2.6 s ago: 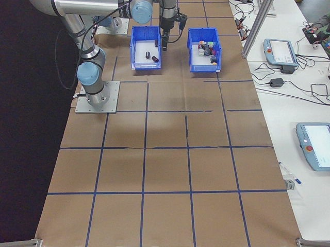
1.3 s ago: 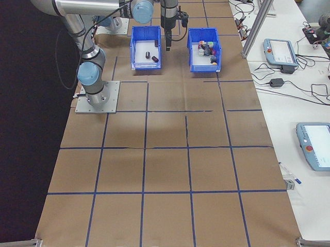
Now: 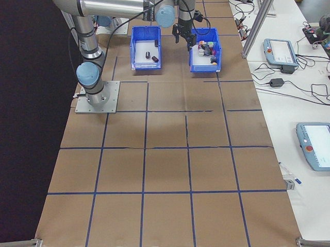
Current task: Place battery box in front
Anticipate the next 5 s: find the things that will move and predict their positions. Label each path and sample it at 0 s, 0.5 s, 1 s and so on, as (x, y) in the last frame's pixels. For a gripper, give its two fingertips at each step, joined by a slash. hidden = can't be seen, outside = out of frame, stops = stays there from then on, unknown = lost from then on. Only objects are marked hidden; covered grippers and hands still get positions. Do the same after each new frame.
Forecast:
blue bin with black batteries: (146, 48) (146, 48) (146, 48) (146, 48) (146, 48) (146, 48) (146, 48) (145, 48) (147, 46) (155, 41) (163, 36)
blue bin with colorful buttons: (204, 50) (204, 50) (204, 50) (204, 50) (204, 50) (204, 50) (204, 50) (205, 50) (208, 51) (212, 57) (216, 63)
robot's left gripper: outside/(154, 4) (144, 7)/(153, 13) (132, 24)/(143, 27) (127, 32)/(139, 33) (127, 35)/(139, 35) (127, 39)/(138, 40) (125, 42)/(135, 43) (126, 44)/(132, 45) (129, 45)/(129, 45) (132, 43)/(132, 43) (144, 35)/(144, 35)
robot's right gripper: (178, 43)/(189, 50) (186, 38)/(200, 42) (192, 31)/(206, 31) (187, 28)/(201, 27) (184, 34)/(196, 34) (183, 43)/(196, 43) (189, 46)/(194, 46) (191, 46)/(193, 46) (193, 44)/(194, 43) (197, 47)/(197, 47) (201, 53)/(202, 53)

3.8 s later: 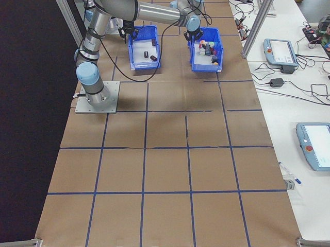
blue bin with black batteries: (144, 47) (152, 42) (160, 38) (168, 33) (183, 33) (193, 36) (200, 41) (204, 45) (205, 47) (204, 49) (203, 51)
blue bin with colorful buttons: (206, 49) (210, 55) (214, 61) (218, 66) (211, 74) (200, 79) (185, 81) (177, 82) (173, 81) (165, 82) (159, 80)
robot's left gripper: (128, 45)/(130, 45) (130, 44)/(130, 44) (138, 39)/(138, 39) (154, 29)/(154, 29) (169, 26)/(169, 26) (181, 33)/(181, 33) (188, 40)/(188, 40) (190, 43)/(190, 43) (185, 44)/(195, 43) (183, 42)/(194, 41) (178, 22)/(190, 23)
robot's right gripper: (192, 44)/(193, 44) (195, 45)/(196, 45) (199, 50)/(200, 50) (202, 58)/(203, 58) (197, 66)/(198, 66) (181, 72)/(182, 72) (165, 74)/(166, 74) (160, 73)/(161, 73) (158, 72)/(159, 72) (151, 72)/(152, 73) (144, 71)/(145, 72)

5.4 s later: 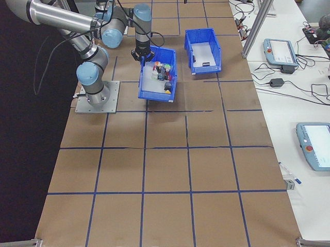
blue bin with colorful buttons: (158, 74) (158, 66) (159, 59) (160, 53) stops
robot's left gripper: outside/(185, 4) outside outside outside stops
robot's right gripper: (143, 66)/(144, 66) (142, 59)/(143, 59) (145, 51)/(146, 51) (146, 48)/(148, 48) (141, 47)/(152, 47) (141, 47)/(153, 47) (145, 43)/(158, 43) (155, 44)/(167, 47) (160, 45)/(169, 53) (169, 42)/(170, 52) (176, 38)/(175, 48)

